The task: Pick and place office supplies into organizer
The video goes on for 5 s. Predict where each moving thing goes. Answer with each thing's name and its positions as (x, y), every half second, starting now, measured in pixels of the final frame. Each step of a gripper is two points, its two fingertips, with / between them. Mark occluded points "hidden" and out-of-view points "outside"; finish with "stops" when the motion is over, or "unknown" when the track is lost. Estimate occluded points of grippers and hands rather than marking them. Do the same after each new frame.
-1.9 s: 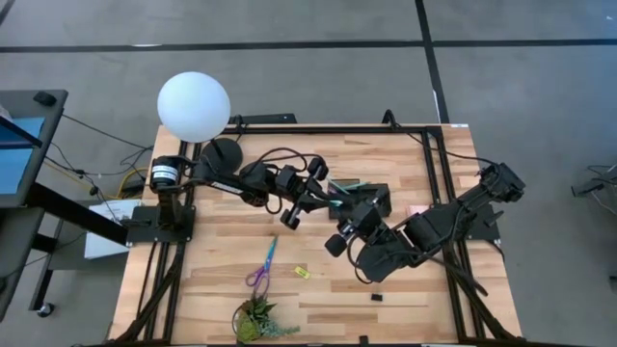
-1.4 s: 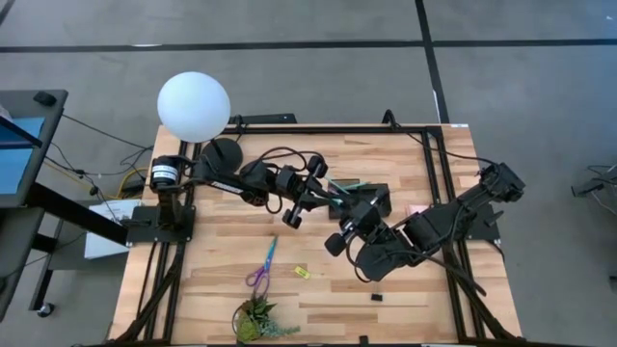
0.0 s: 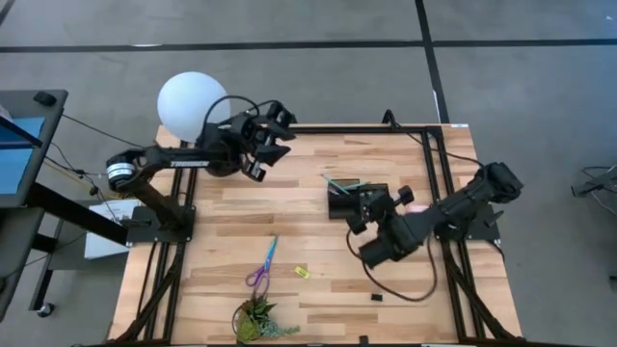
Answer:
mint green pen: (367, 198) (353, 189) hidden hidden (353, 183) stops
robot's left gripper: (296, 138)/(292, 148) (296, 137)/(292, 148) (296, 137)/(292, 148) (297, 137)/(292, 148) (299, 168)/(293, 177) (308, 178)/(305, 183) (296, 190)/(291, 196) (301, 230)/(297, 235) (337, 226)/(334, 231) (317, 248)/(315, 252) (297, 262)/(295, 267)
robot's right gripper: (365, 190)/(367, 189) (351, 178)/(354, 177) (347, 180)/(349, 179) (343, 180)/(350, 176) (345, 216)/(352, 208) (387, 183)/(394, 177) (361, 186)/(367, 175) (361, 220)/(366, 210) (364, 201)/(371, 191) (370, 223)/(376, 213) (368, 235)/(373, 227)

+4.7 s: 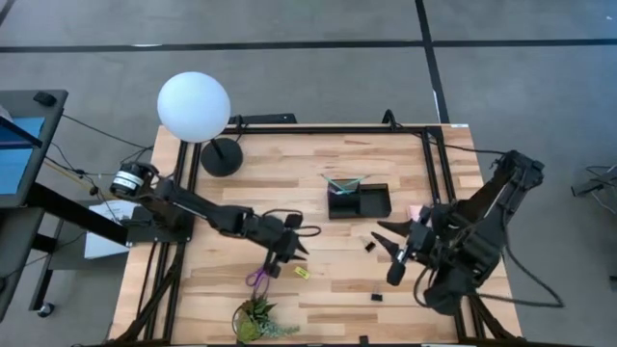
yellow eraser: (302, 273) (302, 273) (302, 273) (303, 273) (302, 272) (312, 252) (342, 204) (339, 204) (342, 206) stops
robot's left gripper: (308, 254)/(306, 258) (297, 269)/(294, 275) (304, 266)/(298, 277) (308, 272)/(302, 283) (304, 269)/(301, 276) (321, 251)/(321, 255) (347, 209)/(348, 213) (342, 201)/(342, 206) (342, 199)/(343, 210) (340, 226)/(339, 235) (334, 240)/(332, 250)
robot's right gripper: (372, 231)/(377, 221) (366, 234)/(371, 225) (365, 234)/(370, 225) (365, 234)/(370, 226) (365, 234)/(370, 226) (365, 234)/(370, 226) (364, 236)/(369, 227) (364, 236)/(369, 227) (364, 236)/(369, 228) (361, 242)/(366, 234) (360, 259)/(365, 254)

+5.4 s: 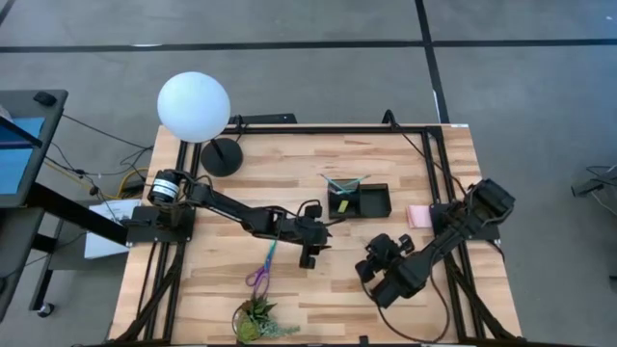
robot's left gripper: (331, 237)/(330, 246) (331, 237)/(330, 246) (330, 237)/(330, 246) (305, 236)/(304, 245) (266, 250)/(266, 260) (251, 264)/(250, 274) (250, 264)/(249, 273) (253, 261)/(253, 262) (254, 257)/(254, 257) (254, 266)/(253, 273) (261, 270)/(259, 280)
robot's right gripper: (369, 249)/(375, 245) (365, 250)/(373, 244) (363, 251)/(375, 243) (360, 249)/(372, 241) (353, 239)/(364, 228) (354, 239)/(365, 229) (353, 241)/(364, 231) (353, 241)/(364, 231) (354, 240)/(366, 230) (356, 242)/(366, 231) (357, 245)/(368, 234)

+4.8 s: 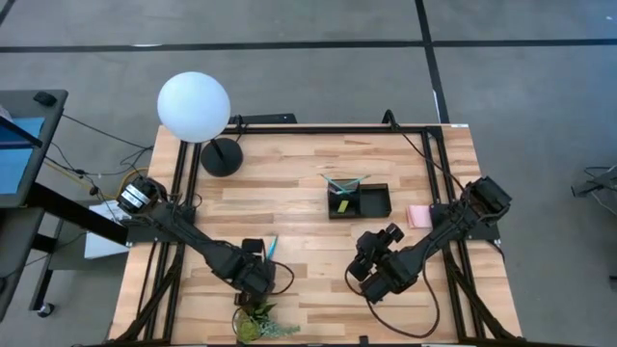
purple and blue scissors: (265, 269) (265, 269) (267, 265) (270, 260) (276, 260) (281, 241) (314, 214) (314, 198) (329, 211) (326, 205) (326, 204)
robot's left gripper: (258, 270)/(256, 280) (257, 268)/(255, 278) (252, 264)/(251, 273) (257, 260)/(256, 263) (260, 265)/(260, 265) (262, 244)/(262, 244) (301, 216)/(301, 216) (301, 200)/(301, 200) (312, 211)/(312, 211) (309, 206)/(309, 206) (306, 205)/(306, 205)
robot's right gripper: (357, 245)/(368, 234) (357, 246)/(367, 235) (357, 246)/(368, 235) (356, 240)/(367, 230) (356, 240)/(367, 230) (358, 239)/(369, 228) (371, 246)/(384, 236) (373, 249)/(386, 239) (372, 250)/(385, 241) (374, 251)/(385, 240) (344, 227)/(353, 216)

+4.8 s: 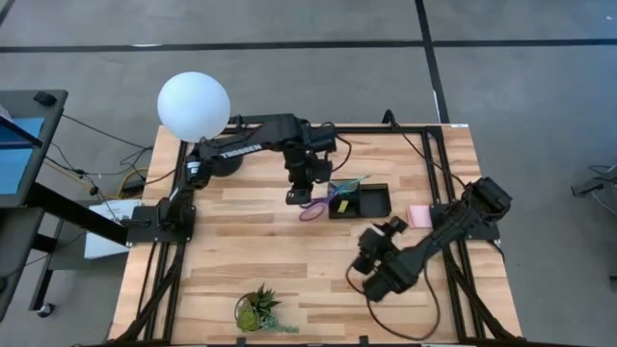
purple and blue scissors: (325, 201) (326, 208) (328, 215) (329, 219) (330, 222) (340, 221) (355, 219) (350, 181) (340, 169) (337, 168) (336, 176)
robot's left gripper: (307, 202)/(307, 202) (309, 211)/(309, 211) (311, 213)/(311, 213) (310, 215)/(310, 215) (310, 215)/(310, 215) (324, 201)/(320, 209) (327, 162)/(325, 172) (314, 138)/(312, 150) (314, 140)/(312, 152) (314, 140)/(312, 152) (308, 132)/(307, 144)
robot's right gripper: (363, 237)/(373, 225) (340, 219)/(347, 212) (324, 225)/(328, 217) (317, 220)/(321, 212) (318, 218)/(319, 216) (328, 220)/(329, 218) (349, 212)/(351, 210) (346, 168)/(349, 167) (339, 159)/(341, 159) (335, 163)/(338, 162) (331, 171)/(335, 169)

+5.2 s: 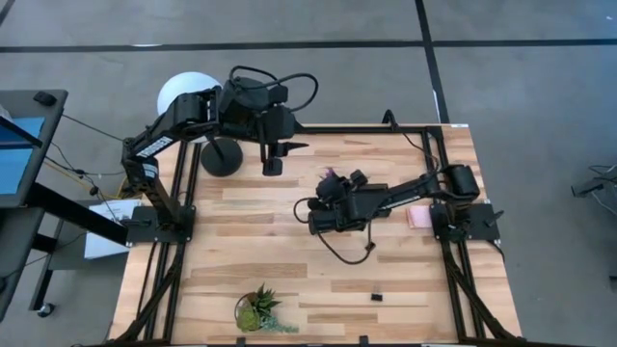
robot's left gripper: (307, 133)/(306, 145) (286, 143)/(285, 154) (223, 146)/(220, 160) (220, 212)/(213, 220) (255, 234)/(250, 241) (272, 240)/(270, 247) (282, 243)/(280, 250) (282, 242)/(280, 249) (281, 242)/(279, 249) (278, 239)/(276, 246) (278, 236)/(277, 243)
robot's right gripper: (329, 174)/(333, 172) (320, 186)/(323, 182) (321, 213)/(323, 208) (333, 225)/(335, 219) (345, 234)/(348, 228) (345, 233)/(347, 228) (331, 227)/(334, 222) (334, 247)/(338, 239) (331, 267)/(337, 249) (348, 235)/(355, 218) (370, 222)/(379, 212)

